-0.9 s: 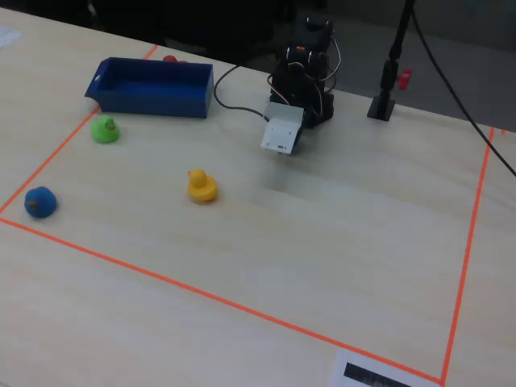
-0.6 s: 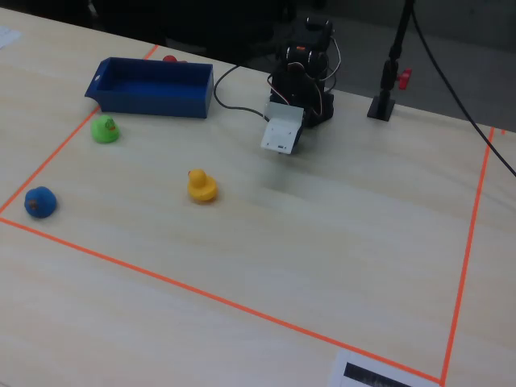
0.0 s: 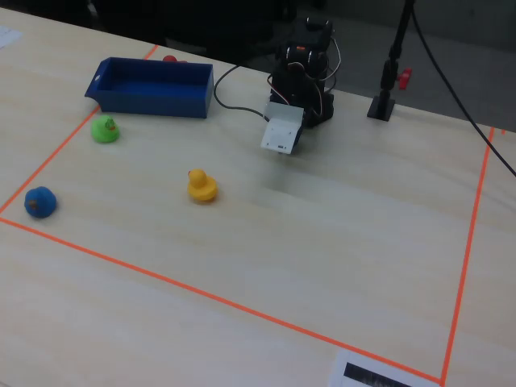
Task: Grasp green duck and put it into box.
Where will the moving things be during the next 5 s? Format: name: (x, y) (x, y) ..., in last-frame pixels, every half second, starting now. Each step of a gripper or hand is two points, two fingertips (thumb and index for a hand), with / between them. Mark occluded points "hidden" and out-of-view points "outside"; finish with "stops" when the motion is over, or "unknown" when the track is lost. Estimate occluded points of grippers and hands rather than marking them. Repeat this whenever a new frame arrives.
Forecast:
human hand: outside outside outside outside outside outside outside outside (514, 133)/(509, 144) (514, 151)/(510, 169) (514, 169)/(512, 193)
gripper: (283, 153)/(283, 153) (283, 153)/(283, 153) (283, 153)/(283, 153) (283, 153)/(283, 153) (283, 153)/(283, 153) (250, 141)/(250, 141) (182, 117)/(187, 120) (105, 102)/(114, 116) (69, 90)/(68, 106) (84, 103)/(85, 126) (89, 119)/(93, 144)

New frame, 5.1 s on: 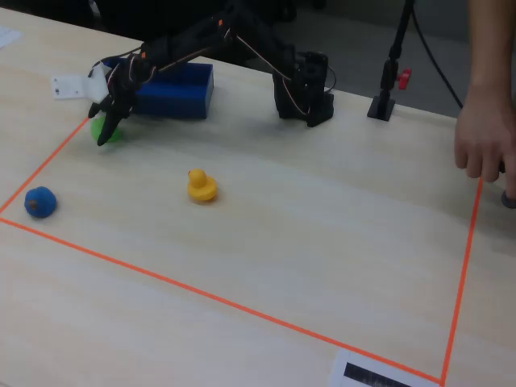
green duck: (105, 130) (105, 130) (103, 129) (98, 115) (93, 85) (118, 58) (155, 69) (161, 84) (165, 95) stops
gripper: (88, 120)/(92, 146) (95, 128)/(101, 152) (95, 128)/(100, 146) (97, 128)/(98, 132) (88, 88)/(89, 91) (121, 53)/(120, 56) (150, 71)/(150, 74) (141, 73)/(142, 86) (125, 77)/(126, 82) (265, 150)/(265, 151) (279, 151)/(279, 151)

